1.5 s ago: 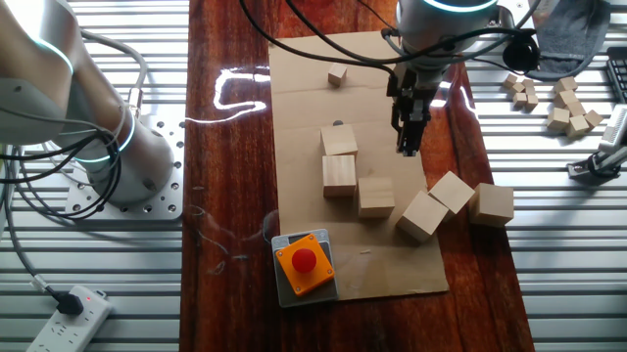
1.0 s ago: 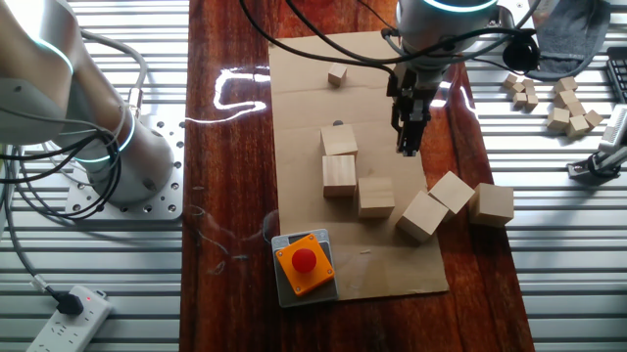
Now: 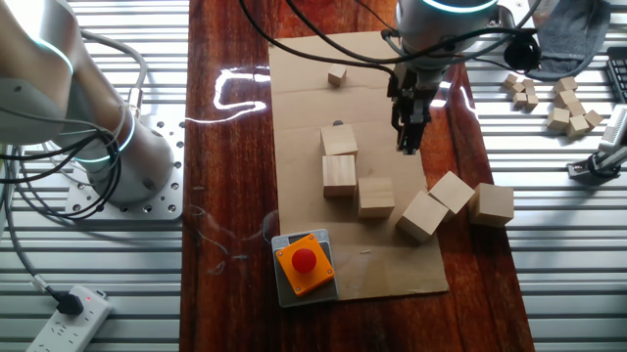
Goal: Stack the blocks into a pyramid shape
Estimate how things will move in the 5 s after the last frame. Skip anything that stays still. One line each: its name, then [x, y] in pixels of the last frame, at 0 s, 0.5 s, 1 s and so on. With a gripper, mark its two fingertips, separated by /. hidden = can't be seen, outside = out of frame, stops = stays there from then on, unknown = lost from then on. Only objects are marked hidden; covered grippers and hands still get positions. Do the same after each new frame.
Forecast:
gripper: [398, 99]/[403, 149] [395, 113]/[403, 140] [398, 126]/[399, 129] [399, 127]/[399, 127] [399, 127]/[399, 127] [399, 127]/[399, 127] [399, 127]/[399, 127] [398, 127]/[398, 127] stops

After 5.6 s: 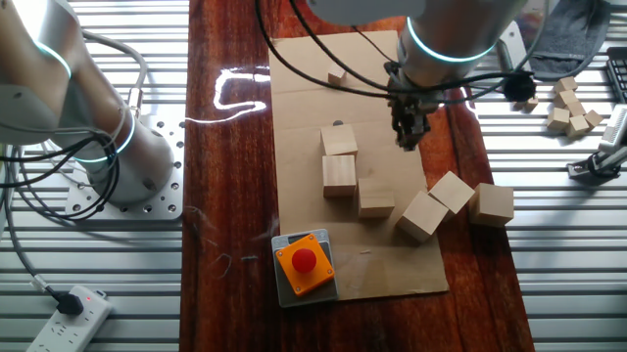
gripper: [395, 115]/[399, 133] [392, 108]/[398, 148] [389, 117]/[393, 147] [379, 125]/[385, 155] [378, 133]/[381, 162] [371, 147]/[374, 167] [378, 140]/[380, 160] [377, 140]/[380, 160] [377, 142]/[379, 158] [378, 145]/[379, 155] [377, 140]/[380, 159]

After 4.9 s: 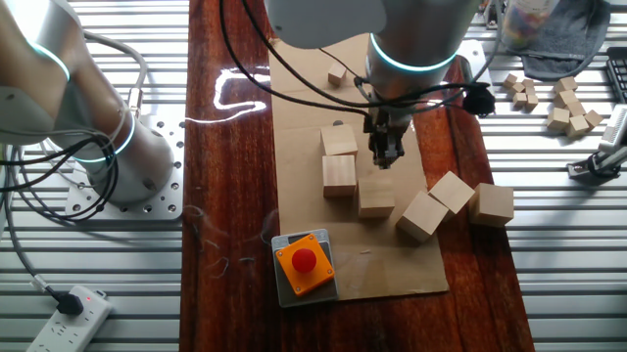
gripper: [377, 143]/[378, 157] [375, 137]/[378, 163] [335, 138]/[335, 166] [331, 140]/[331, 169] [333, 140]/[333, 168] [335, 139]/[335, 168] [334, 139]/[334, 168] [333, 139]/[335, 168] [333, 140]/[335, 168] [335, 138]/[337, 167] [346, 126]/[347, 154]

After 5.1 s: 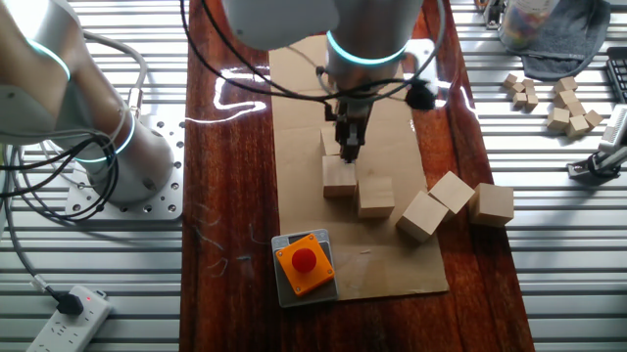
large light wooden cube: [338, 145] [338, 145] [338, 141] [337, 139] [337, 138] [337, 136] [343, 136] [343, 137] [341, 134] [340, 132] [338, 130]
gripper: [347, 126]/[348, 154] [344, 117]/[344, 151] [341, 114]/[340, 150] [340, 113]/[338, 149] [339, 124]/[338, 150] [339, 123]/[338, 149] [345, 123]/[344, 149] [343, 125]/[343, 151] [343, 123]/[342, 148] [343, 120]/[343, 144] [340, 118]/[341, 142]

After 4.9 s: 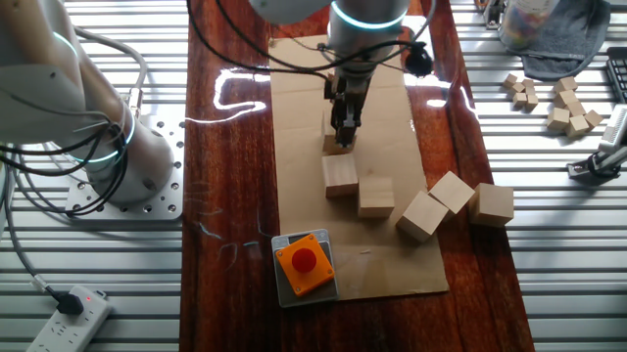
gripper: [340, 118]/[341, 142] [337, 114]/[341, 138] [334, 111]/[344, 134] [333, 109]/[345, 132] [334, 108]/[346, 130] [337, 109]/[349, 132] stops

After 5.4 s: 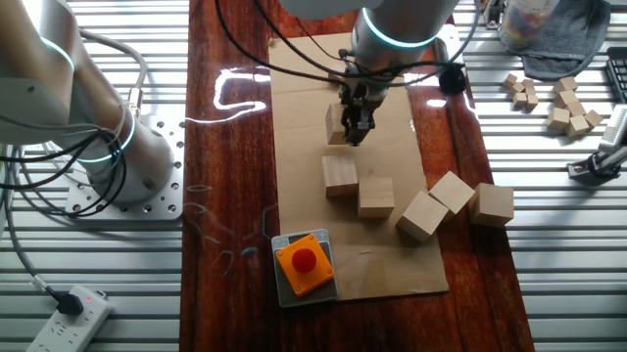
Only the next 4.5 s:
large light wooden cube: [343, 124] [343, 124] [343, 123] [344, 122] [349, 117] [362, 108] [372, 100] [381, 94] [387, 92] [387, 93]
gripper: [345, 110]/[347, 137] [346, 110]/[347, 137] [347, 109]/[345, 137] [348, 109]/[345, 137] [359, 102]/[356, 130] [372, 90]/[368, 117] [384, 83]/[380, 109] [387, 82]/[385, 108] [392, 81]/[392, 106] [392, 82]/[392, 106]

